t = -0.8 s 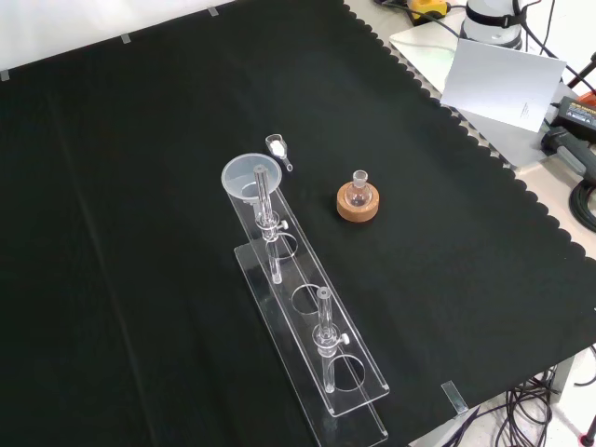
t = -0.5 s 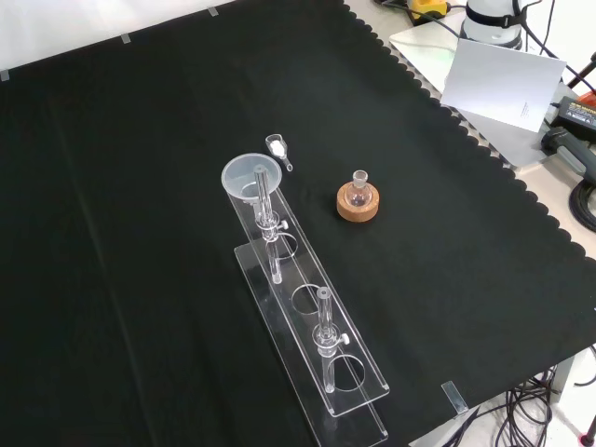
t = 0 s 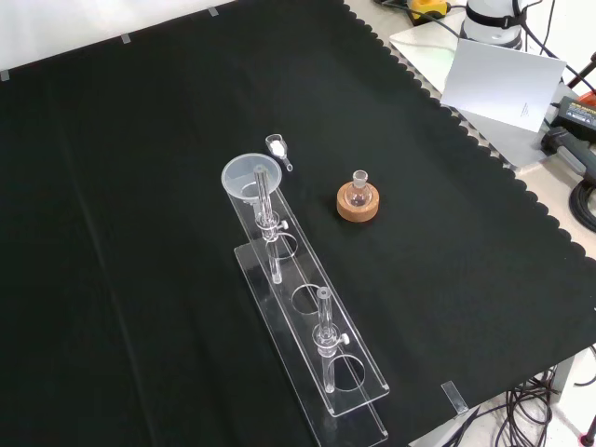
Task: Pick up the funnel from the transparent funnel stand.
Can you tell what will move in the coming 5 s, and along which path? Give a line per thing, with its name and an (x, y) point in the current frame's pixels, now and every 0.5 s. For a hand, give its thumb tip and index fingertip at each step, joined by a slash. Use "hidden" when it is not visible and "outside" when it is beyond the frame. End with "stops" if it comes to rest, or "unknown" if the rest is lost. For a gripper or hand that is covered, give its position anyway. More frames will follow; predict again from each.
five-fingered robot hand: outside outside (340, 7)/(244, 0) (334, 41)/(237, 28) (336, 72)/(236, 70) (323, 91)/(222, 90) (312, 111)/(212, 113) (308, 135)/(209, 144) (306, 156)/(209, 170) (302, 169)/(207, 186) (298, 176)/(205, 194)

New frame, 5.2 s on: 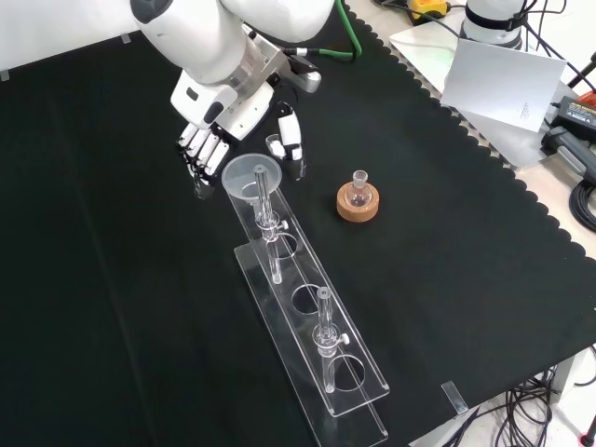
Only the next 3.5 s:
translucent plastic funnel: (251, 179) (251, 179) (251, 179) (250, 180) (249, 179) (248, 178) (245, 171) (243, 156)
five-fingered robot hand: (296, 177)/(204, 196) (292, 176)/(201, 196) (290, 176)/(202, 194) (289, 177)/(202, 192) (288, 178)/(206, 191) (287, 178)/(208, 190) (285, 169)/(205, 181) (282, 153)/(201, 166)

